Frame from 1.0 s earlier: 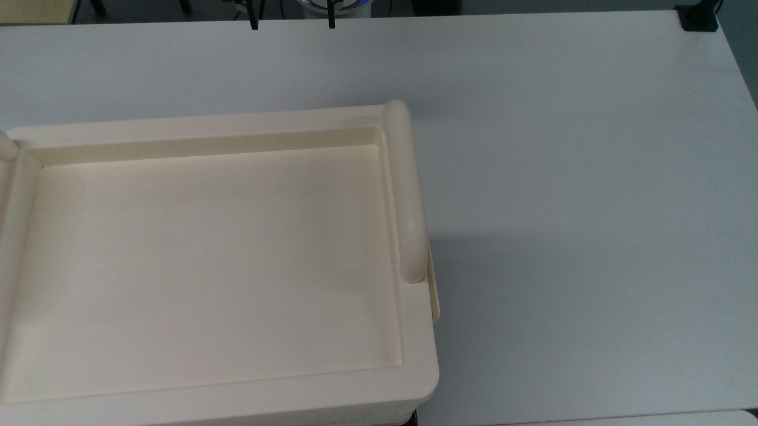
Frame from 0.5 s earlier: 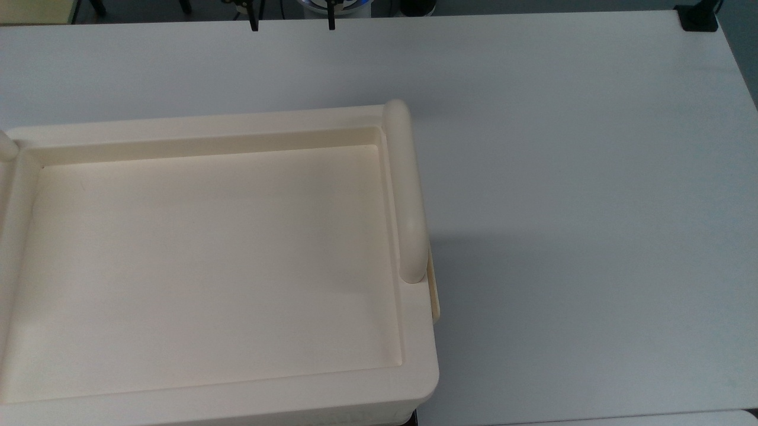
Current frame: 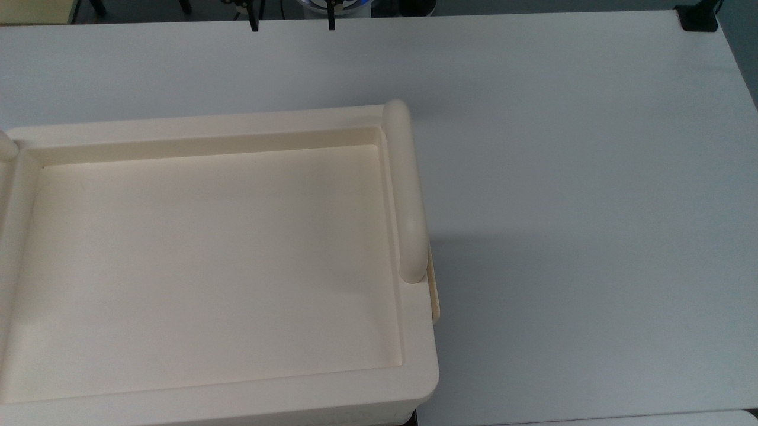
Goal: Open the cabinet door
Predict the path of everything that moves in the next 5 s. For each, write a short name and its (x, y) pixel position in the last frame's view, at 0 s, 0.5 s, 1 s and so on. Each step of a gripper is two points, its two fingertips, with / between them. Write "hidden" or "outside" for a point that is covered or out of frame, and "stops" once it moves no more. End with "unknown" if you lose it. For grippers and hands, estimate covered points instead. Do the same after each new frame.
cream cabinet door: hidden hidden hidden hidden hidden hidden hidden hidden hidden (225, 144) (200, 116)
black Robotiq gripper: (255, 30)/(332, 28) (255, 32)/(331, 29) (246, 51)/(326, 45) (237, 87)/(318, 82) (283, 118)/(327, 114) (311, 134)/(360, 130) (328, 150)/(348, 148) (333, 155)/(345, 153) (331, 146)/(343, 145) (318, 107)/(333, 104) (242, 52)/(259, 46)

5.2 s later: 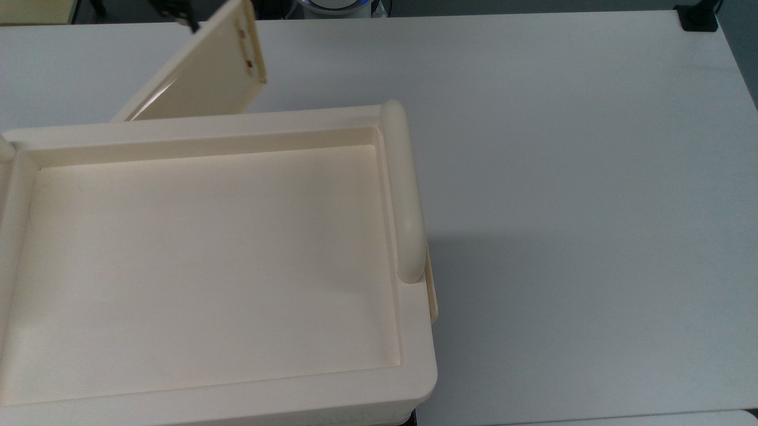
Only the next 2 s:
cream cabinet door: (182, 95) (123, 78) (84, 80) (68, 83) (70, 83)
black Robotiq gripper: (194, 31)/(211, 24) outside outside outside (246, 22)/(321, 26)

